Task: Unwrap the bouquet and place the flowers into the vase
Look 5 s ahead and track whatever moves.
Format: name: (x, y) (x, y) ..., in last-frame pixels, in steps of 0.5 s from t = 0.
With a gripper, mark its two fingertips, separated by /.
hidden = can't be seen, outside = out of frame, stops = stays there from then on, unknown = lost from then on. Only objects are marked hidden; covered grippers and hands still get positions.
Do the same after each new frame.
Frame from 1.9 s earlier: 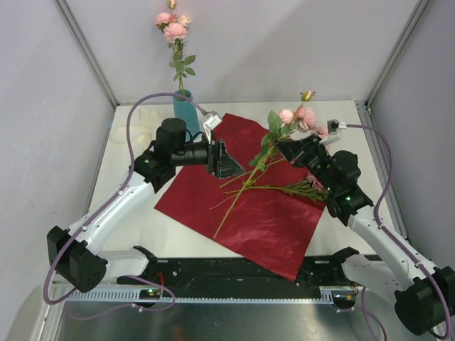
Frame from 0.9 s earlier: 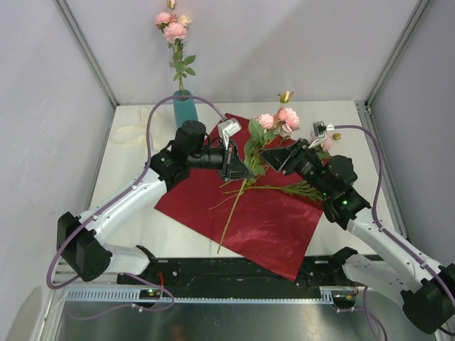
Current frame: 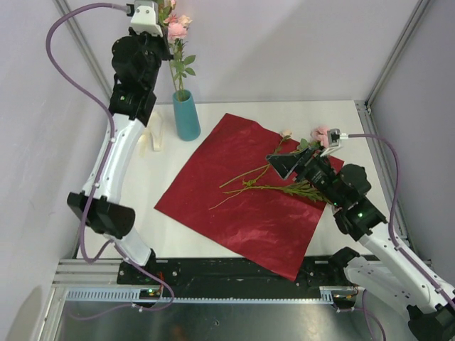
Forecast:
pink rose stem: (169, 25) (169, 24) (174, 34) (183, 47) (185, 51) stops
pink rose stem with yellow bud: (300, 150) (300, 150) (300, 150) (300, 150) (300, 150) (300, 150) (300, 150) (300, 149) (301, 144) (301, 139) (312, 125)
single cream rose: (261, 170) (261, 170) (261, 170) (261, 170) (261, 170) (261, 170) (261, 170) (261, 169) (263, 167) (264, 165) (273, 165)
robot's left gripper: (165, 27)/(165, 27) (164, 27)/(164, 27) (176, 51)/(178, 52) (169, 82)/(191, 82) (157, 99)/(181, 100) (179, 149)/(200, 153) (179, 160)/(199, 164) (182, 161)/(202, 165) stops
robot's right gripper: (267, 156)/(280, 155) (267, 154)/(280, 154) (270, 152)/(283, 153) (276, 153)/(289, 160) (287, 171)/(298, 188) (287, 167)/(296, 181) (290, 154)/(296, 163) (290, 150)/(294, 159) (292, 150)/(294, 154) (296, 142)/(296, 142) (304, 128)/(304, 128)

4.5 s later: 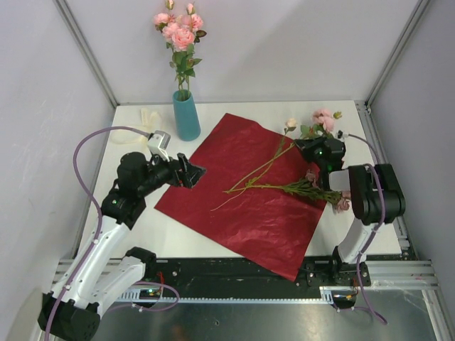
pink rose stem with yellow bud: (301, 139) (313, 124) (310, 112) (294, 113) (287, 116) (282, 113) (280, 112) (276, 112) (250, 121) (239, 117) (203, 62)
single cream rose: (264, 165) (274, 165) (272, 159) (267, 165) (267, 166) (265, 164) (264, 163) (265, 163) (271, 167) (266, 173) (265, 173)
robot's left gripper: (186, 163)/(205, 169) (186, 160)/(204, 165) (191, 154)/(208, 160) (211, 144)/(226, 148) (252, 137)/(261, 143) (265, 140)/(272, 144) (266, 140)/(274, 145) (270, 141)/(270, 141) (249, 147)/(249, 147) (241, 151)/(241, 151) (209, 104)/(209, 104)
robot's right gripper: (296, 141)/(296, 141) (304, 127)/(304, 128) (299, 118)/(300, 118) (286, 122)/(286, 122) (279, 125)/(280, 125) (274, 123)/(274, 123) (272, 122)/(272, 122) (275, 121)/(279, 123) (306, 136)/(319, 152) (318, 158)/(333, 176) (298, 146)/(317, 157)

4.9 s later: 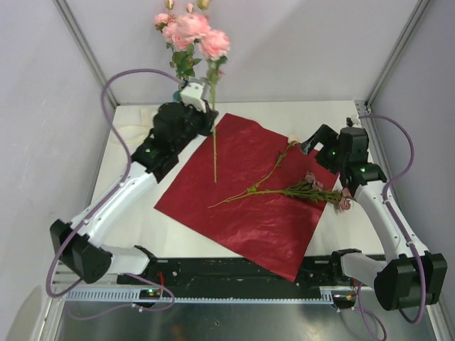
pink rose stem with yellow bud: (208, 65) (168, 39) (138, 20) (152, 32) (149, 44) stops
single cream rose: (265, 173) (265, 173) (265, 173) (265, 173) (265, 173) (265, 173) (265, 173) (265, 173) (265, 172) (266, 167) (264, 161)
robot's left gripper: (216, 111)/(216, 111) (144, 43)/(144, 43) (152, 33)/(152, 33) (169, 61)/(172, 61) (163, 87)/(184, 86) (168, 125)/(189, 124) (186, 165)/(205, 168) (189, 173)/(206, 176) (189, 173)/(206, 177) (186, 174)/(204, 176) (192, 167)/(208, 169)
robot's right gripper: (301, 146)/(320, 159) (273, 147)/(291, 153) (270, 144)/(287, 149) (270, 145)/(288, 149) (275, 147)/(292, 154) (286, 152)/(299, 166) (277, 153)/(287, 161) (279, 154)/(285, 161) (276, 159)/(279, 162) (278, 159)/(278, 159) (278, 143)/(278, 143)

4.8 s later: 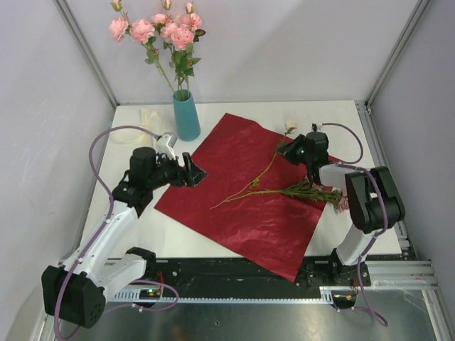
single cream rose: (266, 164) (262, 154) (257, 146) (251, 153) (252, 156) (240, 143) (203, 98) (151, 34) (148, 30) (160, 44) (167, 54)
robot's left gripper: (190, 171)/(206, 173) (204, 149)/(217, 152) (239, 159)/(246, 166) (245, 164)/(250, 170) (249, 170)/(250, 171) (250, 170)/(250, 170) (218, 109)/(218, 109) (161, 35)/(161, 35) (159, 34)/(159, 34) (175, 59)/(175, 59) (173, 80)/(187, 81)
robot's right gripper: (278, 149)/(278, 149) (271, 131)/(271, 131) (261, 134)/(261, 134) (254, 141)/(254, 141) (256, 140)/(256, 140) (255, 139)/(263, 141) (270, 141)/(284, 141) (276, 139)/(293, 140) (283, 135)/(300, 137) (287, 135)/(304, 137) (288, 139)/(304, 143)

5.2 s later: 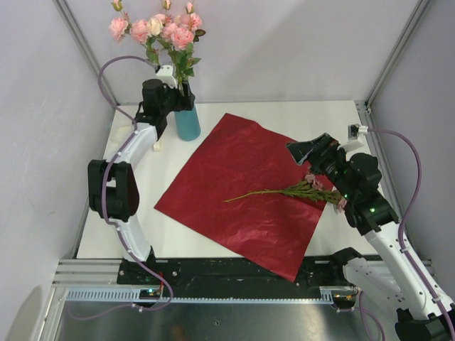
single cream rose: (169, 58) (185, 60) (186, 62) (185, 61) (184, 65) (184, 69) (187, 72) (190, 75) stops
robot's left gripper: (174, 95)/(193, 96) (172, 99)/(191, 101) (171, 61)/(186, 64) (179, 50)/(184, 51) (184, 63)/(184, 63) (186, 75)/(186, 75) (172, 72)/(192, 77) (168, 97)/(190, 99) (180, 150)/(199, 154) (185, 170)/(203, 173) (185, 171)/(203, 174)
robot's right gripper: (288, 143)/(303, 150) (287, 149)/(301, 159) (283, 151)/(298, 160) (278, 148)/(292, 157) (277, 148)/(291, 157) (277, 149)/(291, 158) (281, 152)/(295, 163) (292, 165)/(302, 186) (296, 184)/(301, 201) (298, 191)/(300, 205) (300, 191)/(301, 201)

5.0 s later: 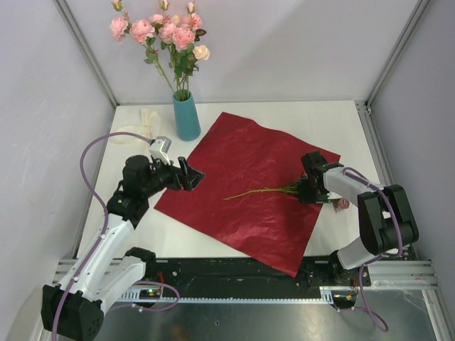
mauve rose spray: (305, 191) (306, 193) (297, 178) (267, 148) (247, 146) (244, 148) (240, 145) (206, 112) (149, 52) (143, 30) (151, 28)
robot's left gripper: (185, 171)/(203, 174) (185, 172)/(204, 175) (196, 171)/(211, 174) (225, 174)/(235, 181) (235, 179)/(241, 185) (235, 178)/(241, 183) (238, 181)/(238, 181) (219, 152)/(219, 152) (154, 70)/(154, 70) (156, 39)/(156, 39) (166, 42)/(166, 42)
robot's right gripper: (300, 192)/(301, 201) (303, 195)/(303, 195) (303, 179)/(303, 179) (266, 150)/(266, 150) (244, 152)/(244, 152) (240, 155)/(240, 155) (241, 158)/(241, 158) (243, 160)/(256, 157) (255, 158)/(272, 156) (262, 153)/(280, 152) (265, 151)/(283, 151)

